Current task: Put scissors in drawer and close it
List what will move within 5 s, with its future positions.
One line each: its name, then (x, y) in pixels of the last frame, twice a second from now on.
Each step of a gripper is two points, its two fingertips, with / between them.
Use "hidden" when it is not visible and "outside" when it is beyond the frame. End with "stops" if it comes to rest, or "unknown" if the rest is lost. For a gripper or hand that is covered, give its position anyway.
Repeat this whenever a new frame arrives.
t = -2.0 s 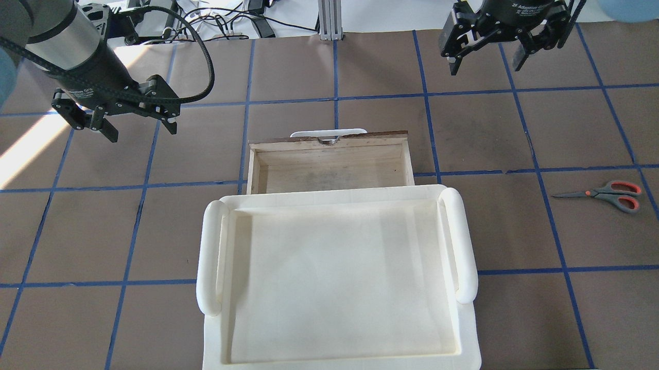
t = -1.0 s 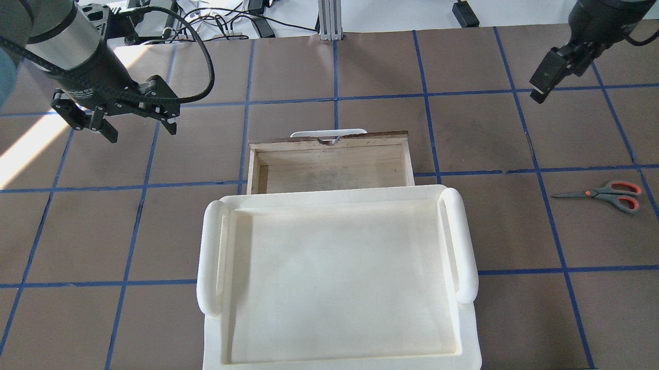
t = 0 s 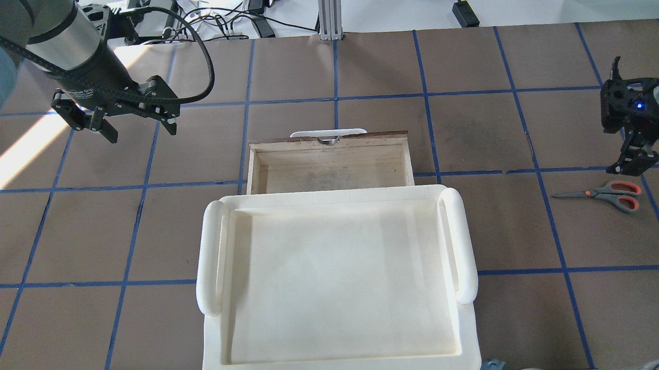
orange and grey scissors: (606, 196) (606, 196) (606, 196) (606, 196) (606, 196) (608, 195) (613, 193) (638, 140) (607, 90) (510, 85) (410, 111)
robot's right gripper: (613, 169)/(612, 132) (615, 189)/(607, 154) (603, 200)/(596, 166) (600, 204)/(593, 171) (601, 201)/(596, 180) (603, 201)/(600, 187) (609, 197)/(607, 186) (639, 149)/(637, 136) (605, 93)/(603, 80) (498, 86)/(499, 72) (395, 122)/(394, 107)

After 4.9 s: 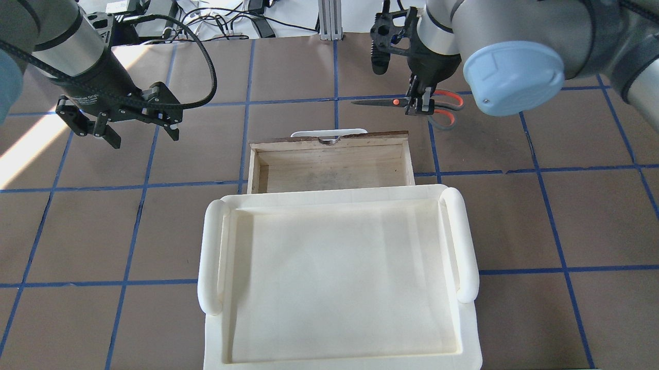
orange and grey scissors: (418, 106) (372, 133) (341, 155) (335, 166) (332, 178) (329, 186) stops
robot's left gripper: (122, 144)/(175, 137) (121, 144)/(175, 137) (121, 144)/(175, 137) (121, 144)/(175, 137) (122, 144)/(175, 137) (122, 144)/(175, 137) (121, 144)/(174, 137) (115, 139)/(169, 134) (115, 140)/(169, 135) (109, 141)/(164, 137) (106, 140)/(162, 137)
robot's right gripper: (411, 113)/(412, 99) (355, 147)/(354, 133) (339, 161)/(338, 147) (333, 173)/(334, 159) (330, 186)/(330, 173) (331, 193)/(332, 180) (331, 195)/(331, 182) (331, 196)/(331, 183) (328, 197)/(329, 179) (322, 194)/(324, 155) (333, 173)/(343, 131)

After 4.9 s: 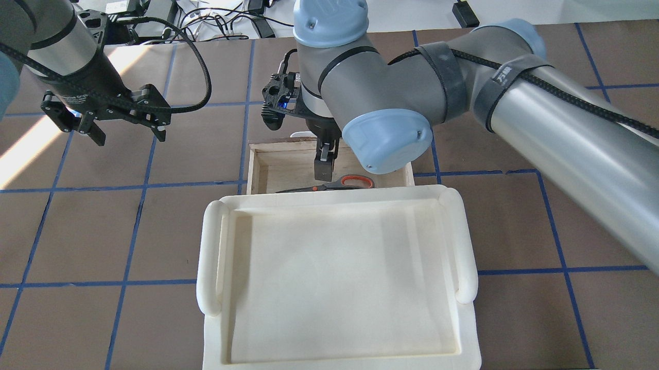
wooden drawer with white handle: (331, 173) (331, 173) (331, 173) (331, 173) (331, 173) (331, 173) (331, 173) (331, 173) (331, 177) (331, 185) (330, 196)
robot's left gripper: (106, 141)/(162, 137) (109, 140)/(164, 137) (123, 131)/(175, 127) (163, 110)/(210, 104) (216, 96)/(259, 89) (259, 112)/(298, 103) (279, 130)/(316, 121) (287, 139)/(324, 131) (286, 149)/(324, 140) (284, 154)/(323, 145) (279, 162)/(320, 154)
robot's right gripper: (328, 175)/(336, 134) (371, 157)/(396, 118) (435, 124)/(481, 99) (447, 92)/(504, 85) (450, 85)/(508, 82) (449, 86)/(506, 84) (450, 88)/(507, 86) stops

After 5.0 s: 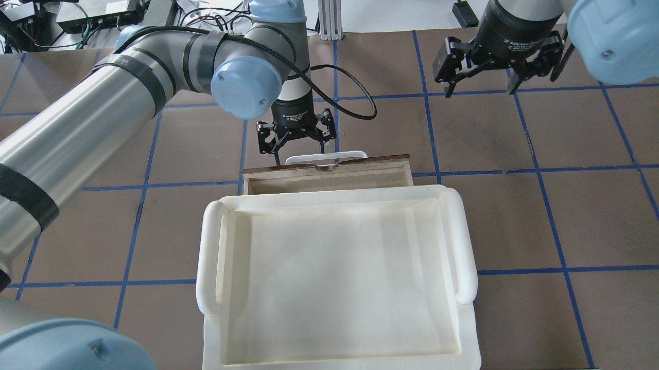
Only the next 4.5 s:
wooden drawer with white handle: (329, 197) (329, 213) (331, 227) hidden hidden hidden hidden hidden hidden hidden
robot's left gripper: (279, 163)/(319, 155) (276, 177)/(318, 170) (275, 191)/(318, 184) (273, 201)/(316, 195) (274, 206)/(317, 200) (266, 175)/(309, 168) (226, 110)/(271, 104) (169, 82)/(216, 73) (144, 101)/(195, 98) (128, 116)/(182, 114)

